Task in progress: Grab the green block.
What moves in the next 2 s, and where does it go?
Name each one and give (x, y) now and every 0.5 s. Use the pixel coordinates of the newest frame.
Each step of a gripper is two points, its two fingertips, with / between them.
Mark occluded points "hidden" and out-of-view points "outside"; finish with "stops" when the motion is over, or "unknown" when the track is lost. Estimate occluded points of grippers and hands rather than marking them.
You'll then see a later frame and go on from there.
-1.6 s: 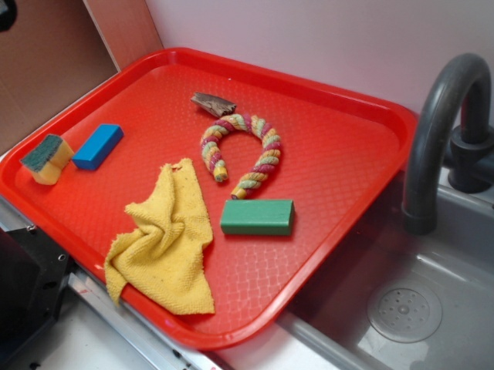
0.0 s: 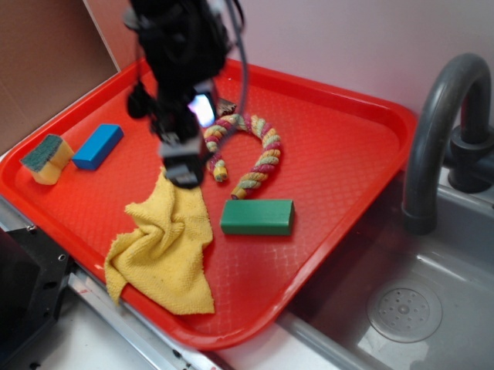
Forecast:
robot's right gripper: (208, 127)/(197, 173) (250, 167)/(235, 217) (270, 196)/(253, 247) (284, 205)/(261, 254) (284, 210)/(267, 248)

